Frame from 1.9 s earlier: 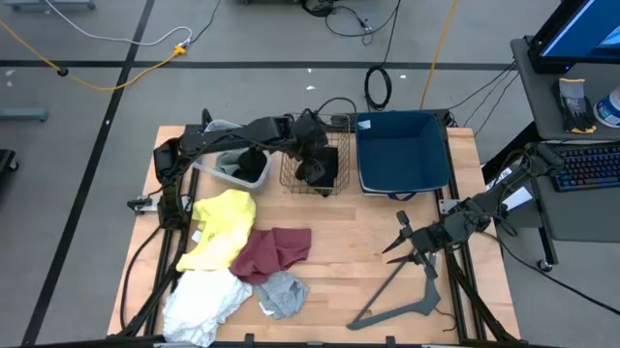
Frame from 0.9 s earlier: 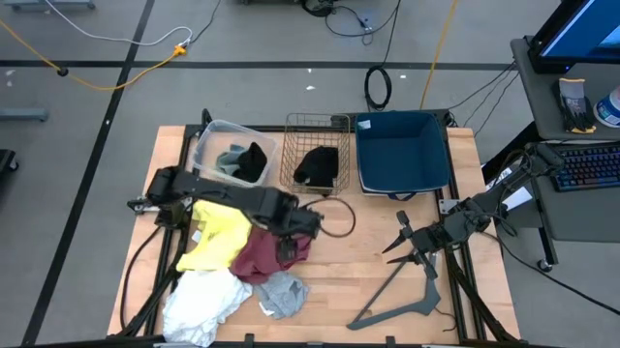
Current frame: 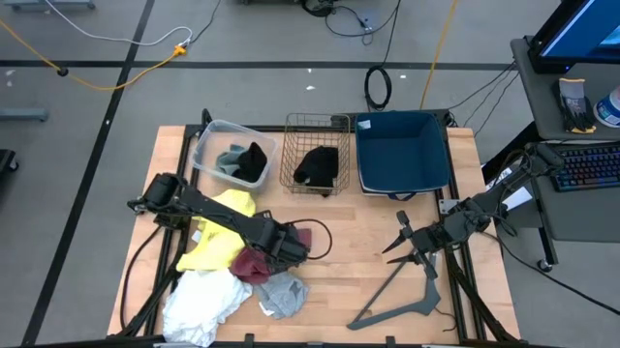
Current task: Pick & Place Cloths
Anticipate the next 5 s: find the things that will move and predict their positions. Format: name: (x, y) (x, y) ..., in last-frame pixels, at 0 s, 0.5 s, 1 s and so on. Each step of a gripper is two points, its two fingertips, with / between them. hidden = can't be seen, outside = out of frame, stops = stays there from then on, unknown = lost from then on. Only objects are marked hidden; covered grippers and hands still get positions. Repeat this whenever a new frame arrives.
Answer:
maroon cloth: (270, 252) (270, 253) (271, 255) (271, 255) (273, 253) (272, 247) (281, 240) (297, 241) (297, 238) (298, 217) (305, 194)
robot's left gripper: (267, 234)/(271, 249) (262, 228)/(268, 241) (266, 232)/(271, 244) (273, 240)/(273, 240) (274, 236)/(274, 236) (275, 229)/(275, 229) (279, 223)/(279, 223) (284, 227)/(284, 227) (280, 220)/(280, 220) (284, 194)/(284, 194) (294, 174)/(294, 174)

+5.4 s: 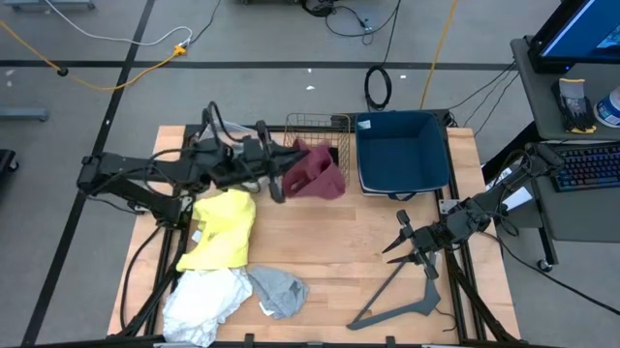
maroon cloth: (314, 172) (319, 153) (321, 136) (318, 138) (315, 145) (316, 151) stops
robot's left gripper: (309, 149)/(309, 149) (317, 122)/(317, 122) (323, 108)/(323, 108) (318, 108)/(318, 108) (316, 123)/(316, 123) (317, 139)/(317, 139) (319, 152)/(319, 152) (320, 155)/(320, 155) (316, 157)/(321, 163) (315, 149)/(324, 161) (316, 175)/(321, 190)

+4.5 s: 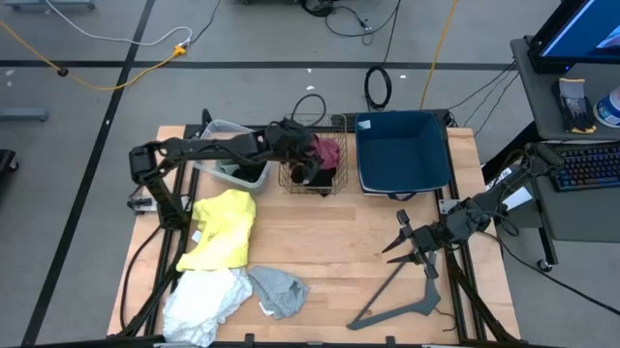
grey cloth with white tag: (279, 292) (279, 292) (279, 292) (280, 292) (282, 293) (286, 294) (290, 295) (291, 289) (296, 282) (305, 273) (314, 264)
robot's left gripper: (315, 149)/(324, 161) (316, 175)/(321, 190) (301, 239)/(299, 259) (289, 269)/(287, 289) (285, 276)/(286, 295) (285, 274)/(286, 292) (287, 281)/(287, 291) (289, 285)/(288, 286) (295, 279)/(295, 279) (293, 307)/(293, 307) (307, 294)/(306, 295)

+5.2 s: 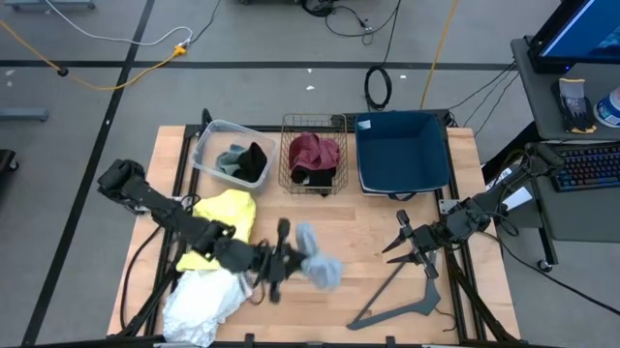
grey cloth with white tag: (318, 261) (325, 170) (321, 152) (318, 141) (316, 152) (315, 155) stops
robot's left gripper: (318, 263)/(318, 264) (327, 171)/(327, 171) (313, 129)/(313, 130) (316, 138)/(317, 138) (317, 147)/(318, 148) (312, 148)/(318, 157) (311, 144)/(321, 160) (297, 203)/(301, 222) (258, 227)/(269, 244) (232, 223)/(249, 235) (229, 233)/(245, 242)

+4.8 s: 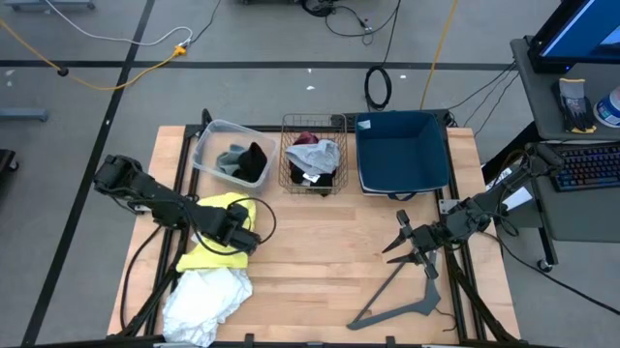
yellow cloth: (220, 232) (221, 233) (221, 233) (248, 244) (274, 256) (301, 266) (324, 254) (334, 234) (335, 220) (326, 223) (321, 224)
robot's left gripper: (225, 228)/(242, 238) (229, 233)/(240, 240) (235, 236)/(238, 237) (254, 241)/(256, 243) (279, 251)/(280, 254) (301, 264)/(301, 267) (318, 255)/(317, 258) (324, 236)/(323, 239) (327, 222)/(326, 225) (323, 223)/(323, 226) (321, 229)/(321, 232)
robot's right gripper: (386, 262)/(382, 253) (386, 262)/(382, 253) (386, 262)/(382, 253) (386, 262)/(382, 253) (386, 262)/(382, 253) (386, 262)/(382, 253) (386, 262)/(382, 253) (399, 256)/(397, 246) (374, 256)/(375, 247) (337, 244)/(341, 230) (330, 219)/(338, 205)

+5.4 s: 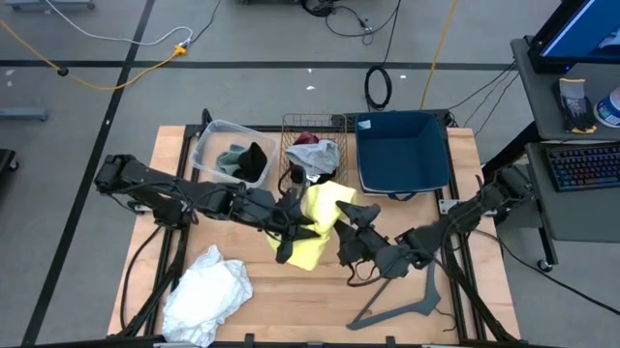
yellow cloth: (313, 223) (306, 238) (302, 243) (306, 239) (330, 216) (366, 165) (392, 130) (411, 117) (413, 123) stops
robot's left gripper: (319, 233)/(319, 237) (316, 239)/(315, 243) (315, 242)/(314, 245) (316, 239)/(314, 247) (308, 225)/(304, 242) (298, 224)/(296, 241) stops
robot's right gripper: (331, 213)/(338, 198) (320, 240)/(320, 221) (314, 242)/(314, 231) (317, 229)/(317, 228) (345, 205)/(346, 203) (381, 156)/(383, 154) (413, 116)/(416, 115) (436, 111)/(438, 110) (430, 124)/(432, 123) (429, 127)/(431, 126) (434, 123)/(436, 123)

